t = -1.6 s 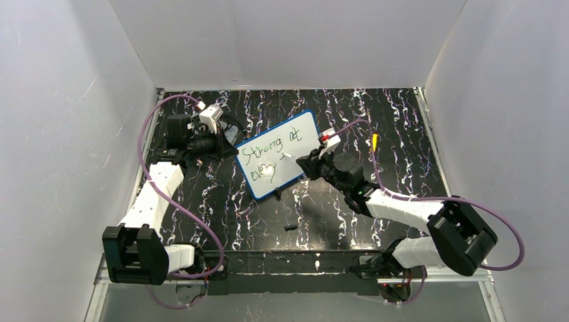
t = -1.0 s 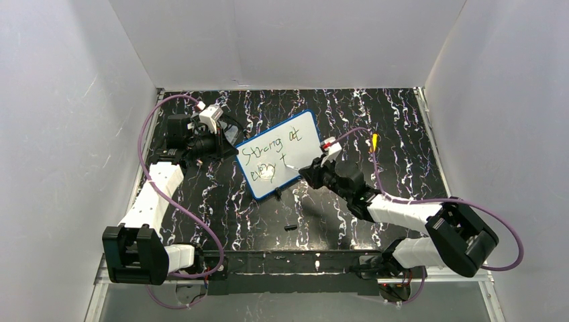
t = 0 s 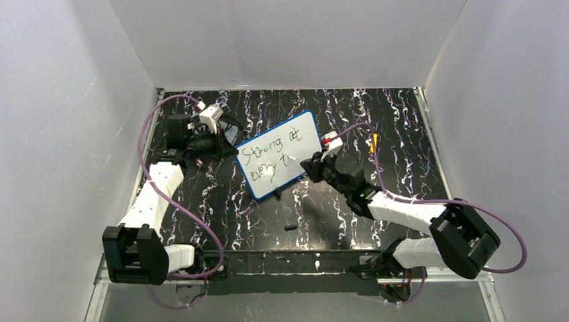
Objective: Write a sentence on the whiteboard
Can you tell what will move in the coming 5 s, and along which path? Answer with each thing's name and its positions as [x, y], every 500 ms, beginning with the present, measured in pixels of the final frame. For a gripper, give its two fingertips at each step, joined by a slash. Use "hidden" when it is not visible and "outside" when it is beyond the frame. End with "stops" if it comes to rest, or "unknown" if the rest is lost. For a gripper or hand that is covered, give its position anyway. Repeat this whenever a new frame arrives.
white marker pen: [302, 164] [303, 164] [304, 164] [306, 164] [308, 166] [308, 163] [307, 159] [308, 162] [309, 160] [309, 155] [310, 155]
robot's right gripper: [302, 161]/[304, 160] [303, 165]/[305, 164] [304, 164]/[306, 163] [303, 157]/[305, 156] [305, 164]/[308, 163] [309, 160]/[311, 160] [305, 157]/[307, 156] [308, 161]/[310, 160] [307, 159]/[309, 158] [308, 153]/[310, 152] [310, 152]/[312, 151]

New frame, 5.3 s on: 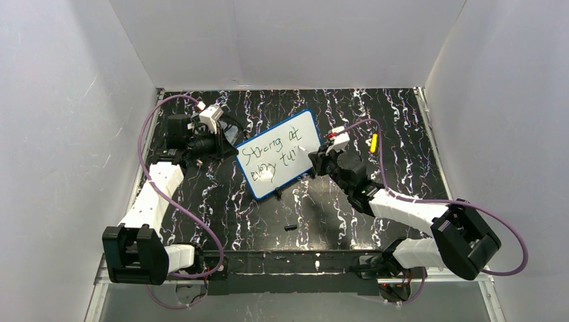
white marker pen: [310, 156] [313, 163] [314, 160] [314, 155] [317, 159] [321, 161] [322, 162] [325, 162] [333, 165] [338, 178] [340, 190]
robot's left gripper: [236, 150]/[237, 151] [236, 150]/[237, 151] [236, 150]/[237, 151] [236, 150]/[237, 151] [236, 150]/[237, 151] [236, 150]/[238, 151] [236, 150]/[238, 151] [236, 150]/[238, 151] [232, 148]/[239, 152] [212, 142]/[236, 150] [244, 161]/[266, 181]
robot's right gripper: [310, 153]/[312, 152] [313, 163]/[315, 162] [310, 154]/[312, 153] [314, 151]/[316, 150] [316, 160]/[319, 159] [320, 157]/[322, 156] [320, 160]/[322, 159] [320, 159]/[323, 158] [328, 157]/[330, 156] [334, 175]/[336, 174] [332, 195]/[334, 194]

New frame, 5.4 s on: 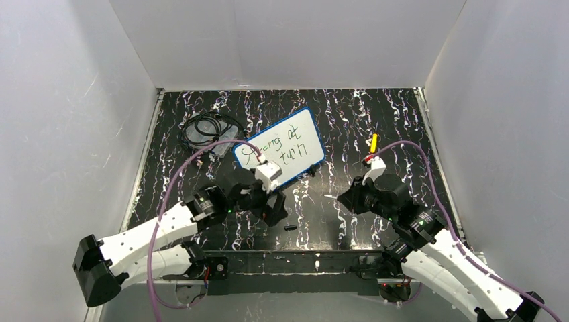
white marker pen: [342, 199] [342, 200] [341, 200] [339, 200] [326, 213] [317, 223] [315, 225] [314, 224] stops
robot's left gripper: [268, 194]/[286, 214] [287, 222]/[294, 239] [287, 223]/[291, 232] [288, 224]/[289, 227] [283, 230]/[284, 232] [284, 231]/[285, 234] stops
robot's right gripper: [338, 197]/[340, 196] [340, 198]/[342, 198] [337, 198]/[339, 197] [336, 197]/[338, 197] [324, 212]/[325, 211] [317, 221]/[318, 220] [316, 223]/[317, 222] stops

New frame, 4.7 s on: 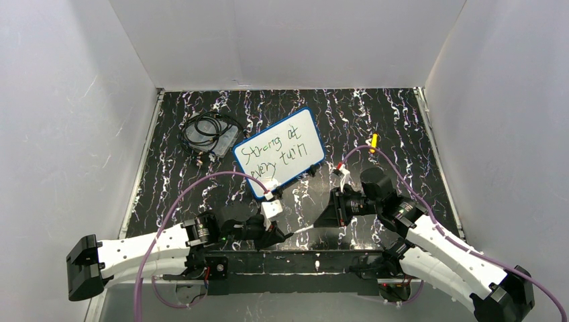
robot's left gripper: [284, 235]/[285, 238] [284, 235]/[285, 238] [284, 235]/[285, 238] [283, 236]/[284, 238] [287, 233]/[288, 236] [289, 231]/[290, 234] [290, 230]/[291, 233] [292, 229]/[293, 232] [313, 206]/[313, 208] [284, 211]/[291, 236] [282, 225]/[288, 248]

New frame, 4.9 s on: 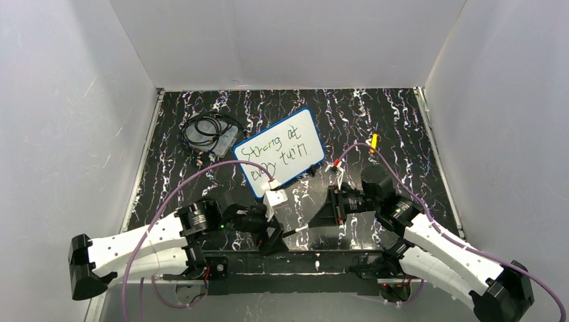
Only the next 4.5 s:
white marker pen: [307, 226] [307, 230] [307, 230] [306, 233] [303, 235] [301, 236] [299, 230] [298, 216] [274, 215] [273, 215]
black marker cap: [289, 233] [290, 237] [291, 238] [290, 240] [288, 243] [285, 245] [283, 237] [281, 221] [256, 216] [255, 215]
robot's left gripper: [281, 224]/[287, 248] [289, 239]/[290, 241] [290, 240]/[290, 242] [289, 240]/[290, 243] [287, 243]/[288, 245] [284, 245]/[285, 247] [288, 216]/[293, 230] [249, 169]/[270, 186] [211, 159]/[239, 165] [188, 160]/[219, 160]
robot's right gripper: [308, 224]/[309, 223] [309, 227]/[309, 226] [308, 227]/[308, 227] [307, 230]/[307, 229] [304, 233]/[304, 232] [300, 234]/[300, 234] [298, 229]/[299, 228] [293, 215]/[295, 214] [267, 209]/[284, 202] [318, 165]/[341, 164]

